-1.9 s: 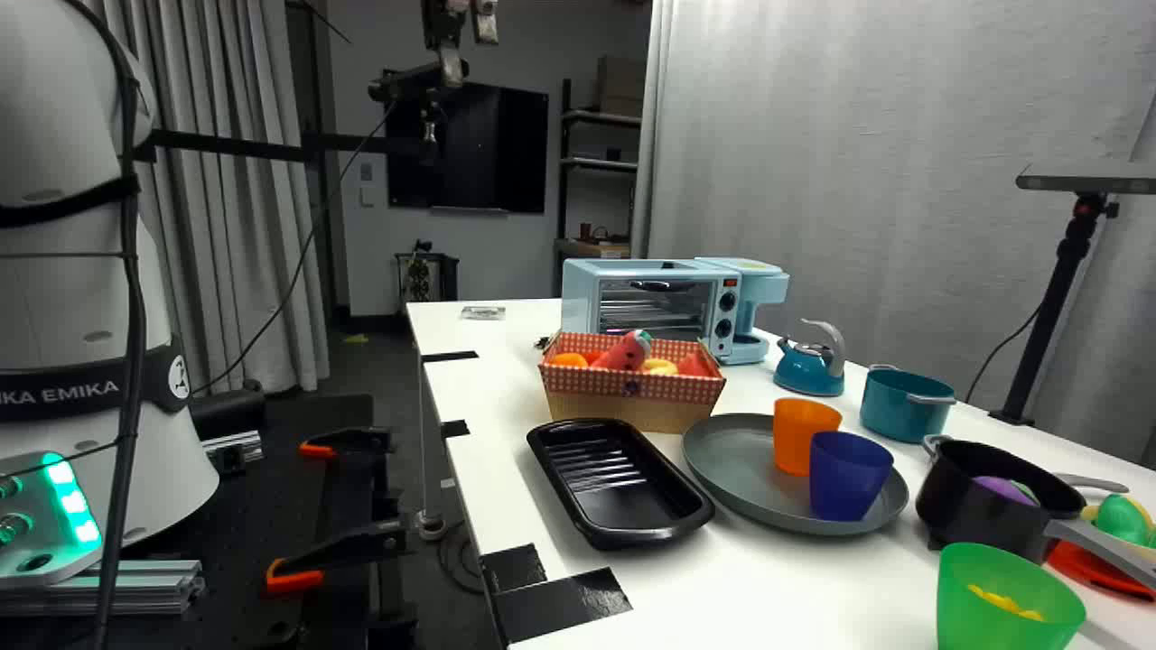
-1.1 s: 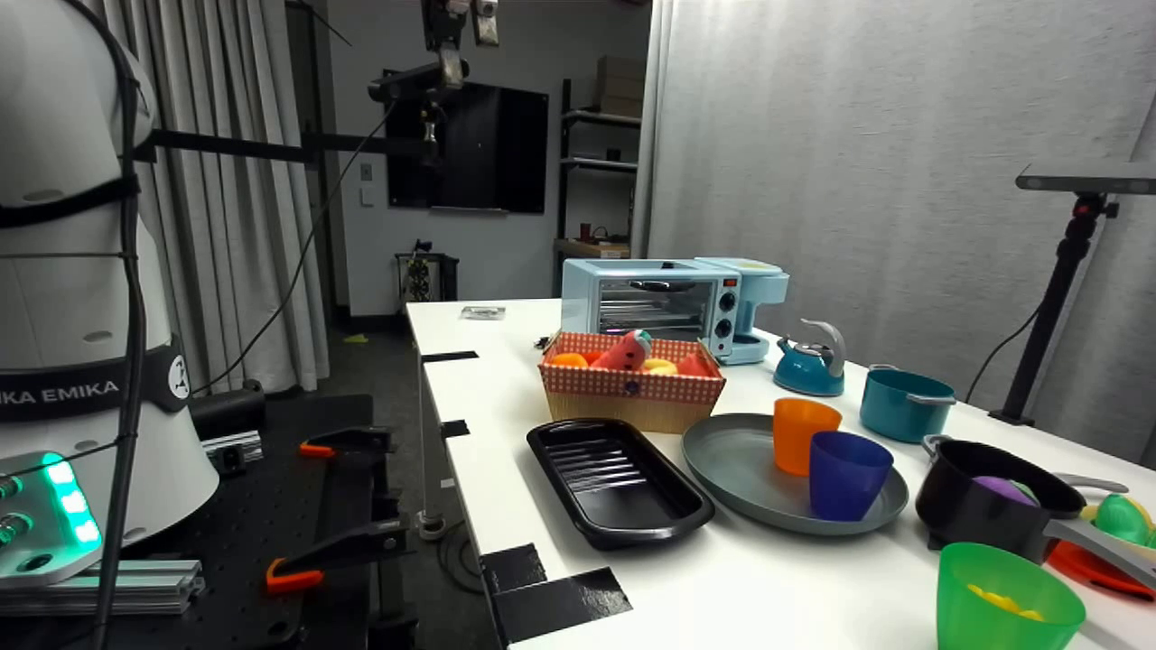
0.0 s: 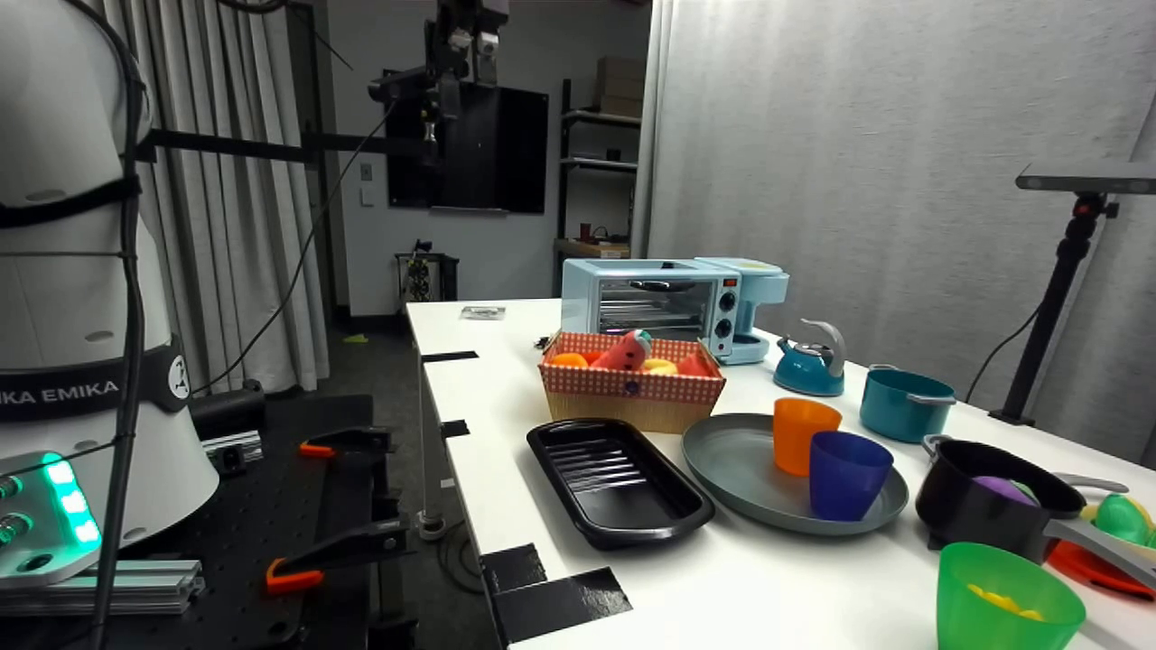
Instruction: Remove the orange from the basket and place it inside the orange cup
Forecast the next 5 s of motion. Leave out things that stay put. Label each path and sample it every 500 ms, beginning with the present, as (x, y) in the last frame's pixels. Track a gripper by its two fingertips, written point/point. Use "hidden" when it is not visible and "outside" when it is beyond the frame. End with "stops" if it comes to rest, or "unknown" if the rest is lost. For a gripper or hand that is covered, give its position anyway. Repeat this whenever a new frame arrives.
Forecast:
gripper: (484, 84)/(452, 114) (505, 150)/(469, 166) (540, 199)/(501, 206) (520, 187)/(482, 196) (511, 186)/(473, 194) (524, 205)/(484, 212) (578, 253)/(533, 257) (635, 270)/(586, 274) (666, 284)/(617, 286) (673, 300)/(624, 300) (673, 299)/(625, 299)

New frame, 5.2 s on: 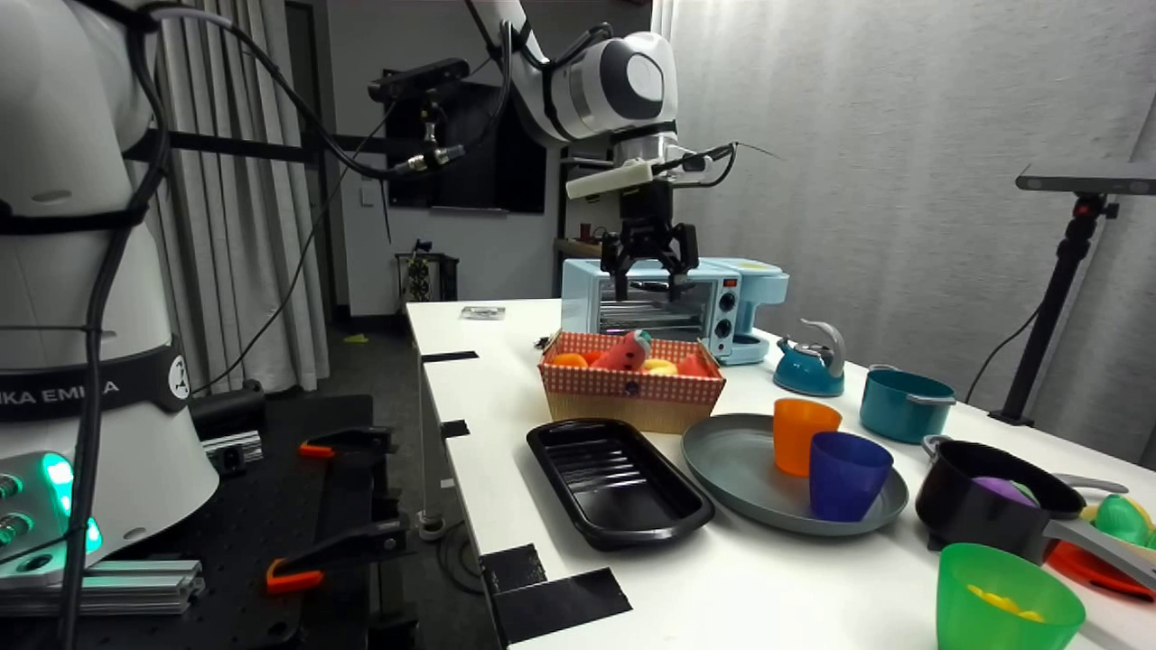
gripper: (673, 301)/(624, 301) (668, 316)/(621, 314) (685, 346)/(639, 341) (707, 356)/(662, 349) (698, 348)/(659, 343) (683, 349)/(649, 344) (686, 366)/(656, 361) (689, 374)/(661, 369) (700, 369)/(673, 363) stops

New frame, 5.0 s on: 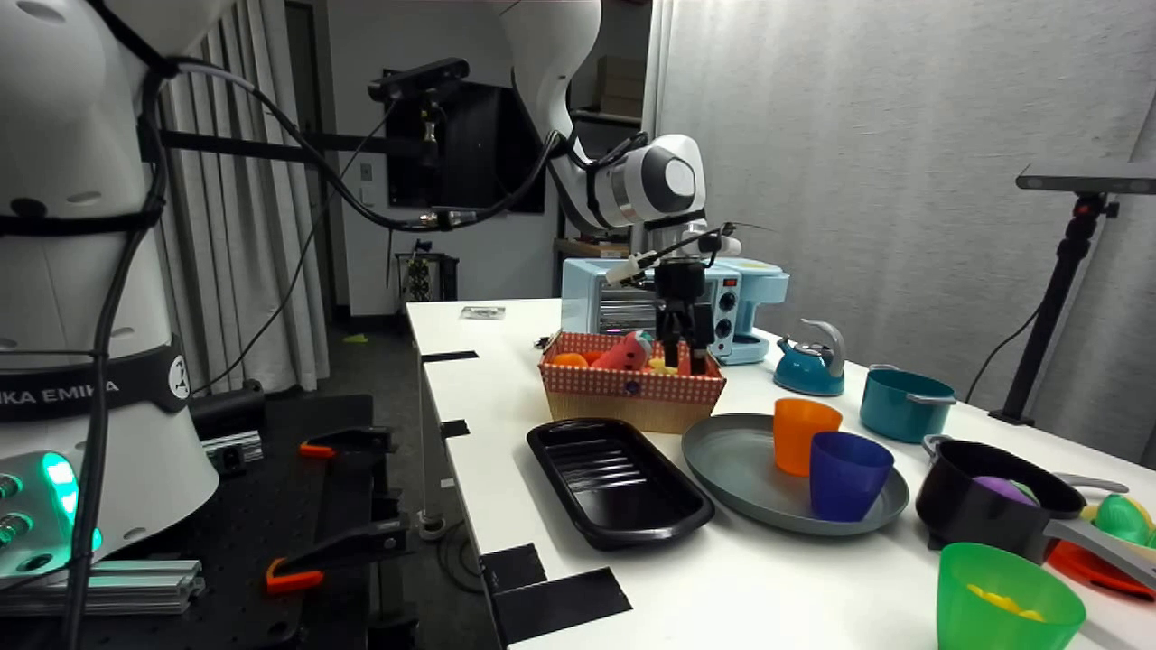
red-orange toy fruit: (695, 372) (695, 372) (695, 372) (695, 373) (694, 374) (699, 354) (704, 330) (726, 328) (750, 348) (766, 360) (777, 365)
gripper: (697, 373)/(673, 368) (697, 374)/(676, 369) (710, 369)/(687, 370) (709, 373)/(688, 374) (699, 386)/(691, 386) (698, 382)/(694, 383) (709, 341)/(704, 342) (732, 337)/(726, 340) (754, 359)/(748, 361) (770, 372)/(764, 374) (790, 381)/(784, 383)

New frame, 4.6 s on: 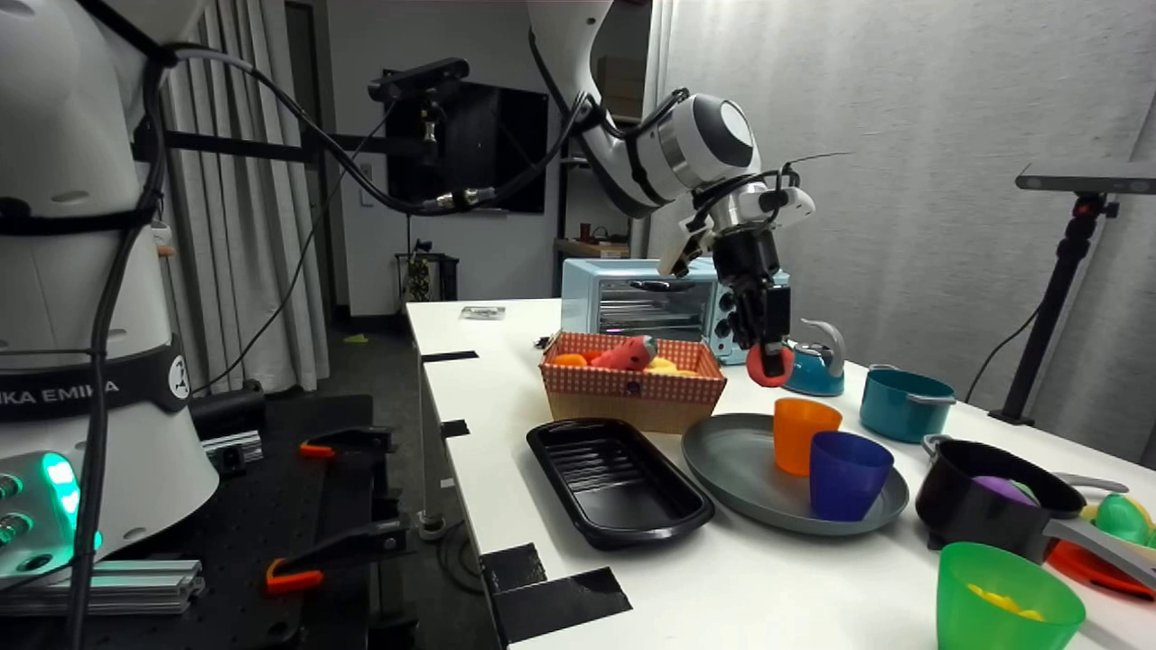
red-orange toy fruit: (769, 363) (779, 366) (788, 369) (797, 372) (798, 372) (801, 410) (804, 448) stops
gripper: (774, 375)/(768, 376) (792, 382)/(786, 384) (800, 383)/(793, 385) (802, 383)/(795, 385) (805, 383)/(795, 385) (814, 373)/(783, 382) (817, 368)/(780, 379) (809, 370)/(774, 379) (796, 366)/(763, 375) (769, 341)/(736, 353) (732, 321)/(704, 335)

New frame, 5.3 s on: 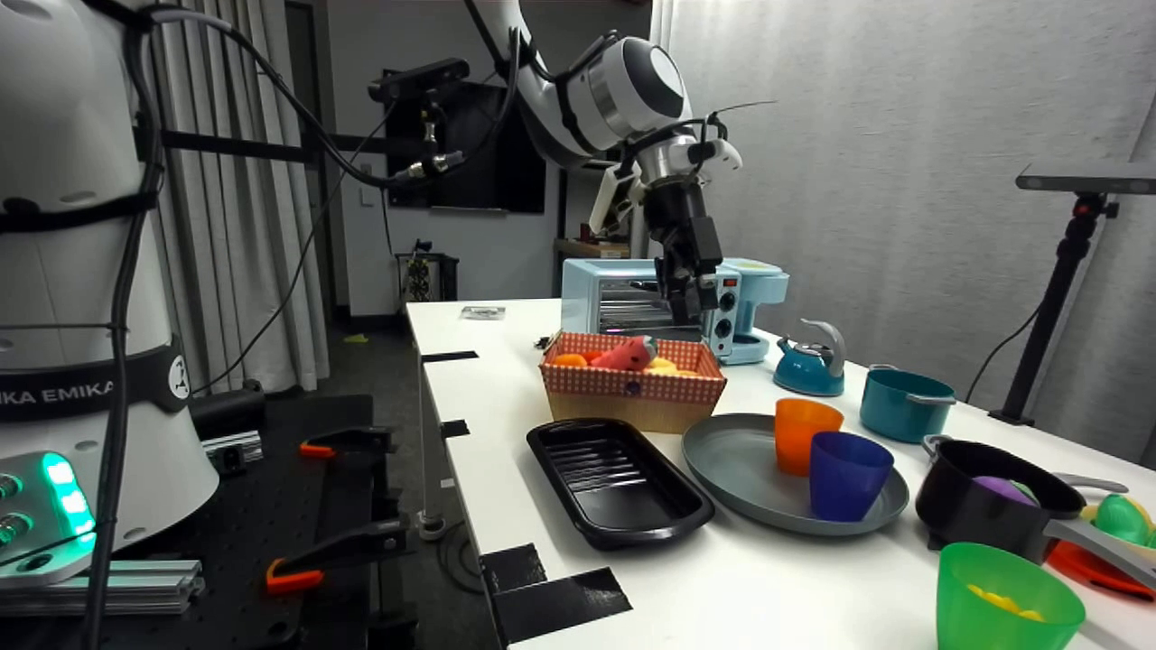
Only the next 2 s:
gripper: (708, 310)/(683, 325) (678, 297)/(655, 312) stops

